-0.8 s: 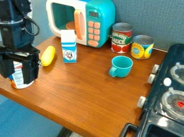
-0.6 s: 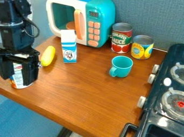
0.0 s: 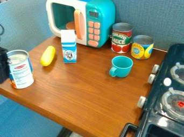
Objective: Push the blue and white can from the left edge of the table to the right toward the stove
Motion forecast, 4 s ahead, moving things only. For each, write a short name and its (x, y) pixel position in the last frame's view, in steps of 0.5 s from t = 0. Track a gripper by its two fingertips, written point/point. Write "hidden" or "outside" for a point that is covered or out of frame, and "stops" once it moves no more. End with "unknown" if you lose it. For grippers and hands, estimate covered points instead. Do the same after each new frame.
blue and white can: (18, 69) (18, 69) (18, 69) (18, 69) (18, 69) (36, 77) (59, 85) (84, 92) (86, 92)
black robot gripper: outside outside outside outside outside outside (23, 72)/(40, 77) (47, 79)/(65, 84) (48, 80)/(66, 84)

